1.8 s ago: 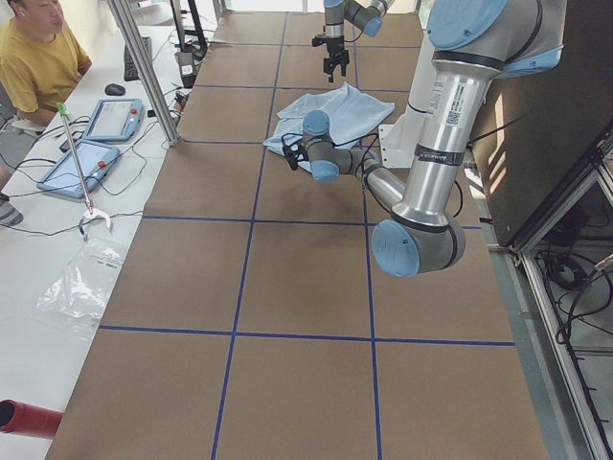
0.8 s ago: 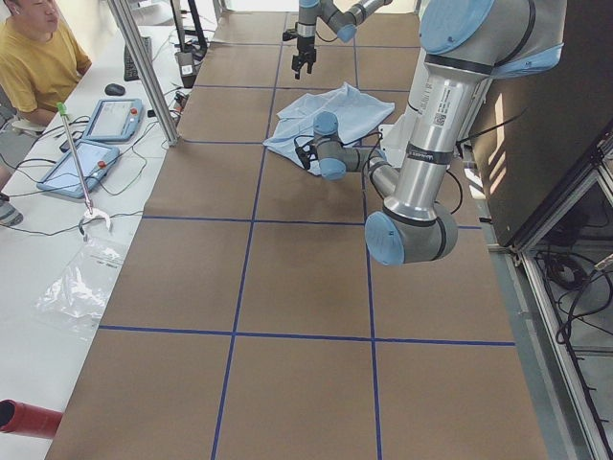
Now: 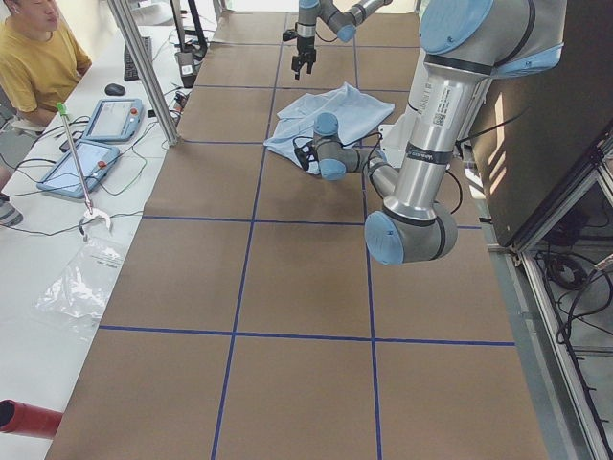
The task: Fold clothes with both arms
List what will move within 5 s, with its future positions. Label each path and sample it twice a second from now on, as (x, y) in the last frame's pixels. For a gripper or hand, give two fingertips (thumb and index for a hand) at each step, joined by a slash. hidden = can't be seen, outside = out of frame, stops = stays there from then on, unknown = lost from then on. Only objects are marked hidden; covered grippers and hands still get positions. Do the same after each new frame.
light blue shirt: (329, 125) (320, 130) (309, 138) (299, 143) (293, 147) stops
robot's left gripper: (321, 169)/(321, 169) (286, 167)/(286, 167) (241, 158)/(241, 158) (230, 159)/(229, 154) (232, 168)/(231, 157) (232, 175)/(231, 163) (232, 176)/(231, 164) (232, 175)/(231, 163) (231, 170)/(230, 158) stops
robot's right gripper: (298, 81)/(309, 75) (297, 81)/(308, 76) (296, 85)/(306, 80) (302, 104)/(311, 99) (327, 127)/(330, 118) (343, 134)/(337, 122) (345, 133)/(337, 120) (342, 120)/(334, 106) (345, 106)/(337, 93) (343, 111)/(339, 97) (342, 120)/(352, 112)

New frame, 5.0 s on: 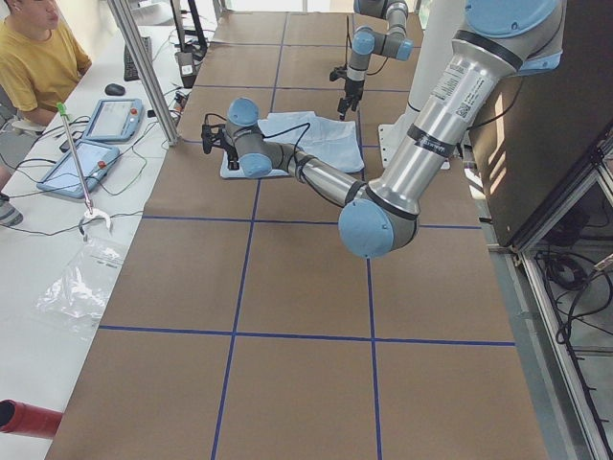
human hand on the right: outside outside outside outside outside outside (45, 19)/(38, 12) (45, 21)/(38, 14) (45, 26)/(41, 20) (52, 46)/(53, 43) (59, 66)/(66, 66)
robot's left gripper: (231, 168)/(230, 155) (232, 171)/(231, 158) (232, 171)/(231, 159) (232, 173)/(231, 160) (232, 173)/(231, 160) (233, 173)/(232, 160) (235, 172)/(233, 158) (277, 158)/(271, 146) (332, 157)/(323, 147) (359, 165)/(349, 157) (365, 170)/(355, 162)
robot's right gripper: (342, 120)/(353, 112) (341, 125)/(356, 121) (340, 128)/(356, 124) (343, 130)/(358, 126) (348, 131)/(357, 129) (352, 130)/(353, 130) (352, 129)/(352, 129) stops

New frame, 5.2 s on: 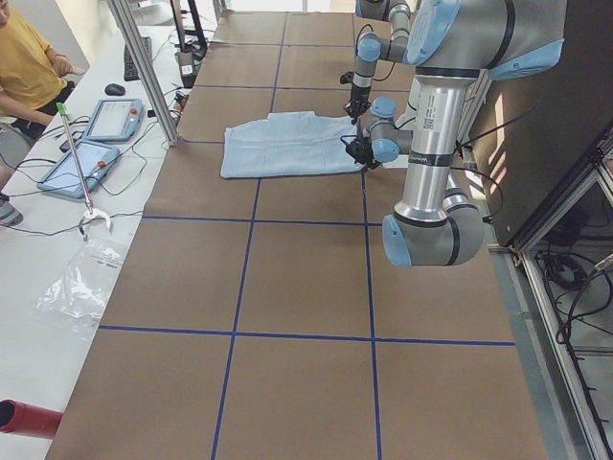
light blue shirt: (293, 147) (291, 146) (286, 146) (276, 146) (268, 146) (265, 146) (262, 146) stops
human hand on the left: (57, 119)/(59, 124) (51, 119)/(52, 125) stops
human hand on the right: (61, 73)/(70, 73) (59, 76)/(66, 79) (57, 79)/(63, 83) stops
robot's left gripper: (365, 170)/(356, 163) (362, 166)/(361, 165) (349, 144)/(349, 144) (311, 128)/(311, 128) (272, 133)/(272, 133) (241, 150)/(241, 150) (229, 160)/(229, 160) (226, 170)/(220, 160) (227, 175)/(224, 163) (222, 201)/(226, 188) (200, 249)/(213, 233)
robot's right gripper: (353, 125)/(354, 125) (353, 125)/(353, 124) (343, 114)/(343, 114) (315, 97)/(315, 97) (280, 97)/(280, 97) (254, 111)/(254, 111) (244, 120)/(244, 120) (227, 119)/(238, 116) (228, 103)/(243, 97) (250, 66)/(258, 57) (273, 33)/(275, 23)

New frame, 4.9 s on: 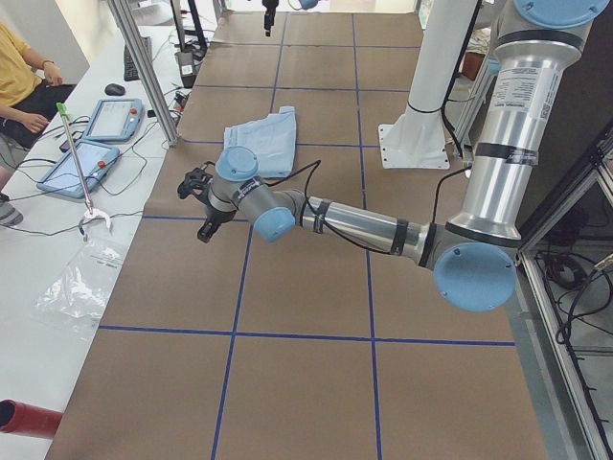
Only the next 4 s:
human hand on the left: (46, 119)/(47, 125) (49, 116)/(50, 122) (48, 116)/(49, 122) (49, 117)/(51, 123) (51, 118)/(54, 123) (53, 119)/(56, 123) (54, 118)/(57, 123) (53, 110)/(57, 115) (50, 99)/(56, 104)
human hand on the right: (52, 80)/(58, 84) (55, 78)/(62, 82) (96, 47)/(103, 46) (105, 40)/(113, 38) (104, 42)/(113, 39) (103, 44)/(112, 41) (99, 46)/(108, 42) (92, 59)/(99, 57) (83, 76)/(88, 78)
robot's left gripper: (207, 238)/(218, 223) (193, 274)/(215, 249) (207, 284)/(227, 258) (219, 290)/(238, 262) (221, 285)/(241, 258) (225, 290)/(244, 262) (233, 307)/(249, 277) (238, 321)/(253, 291) (240, 329)/(254, 298)
robot's right gripper: (268, 39)/(272, 29) (285, 22)/(285, 13) (291, 14)/(290, 6) (291, 13)/(290, 5) (291, 13)/(290, 5) (295, 14)/(294, 6) (304, 14)/(304, 5) stops

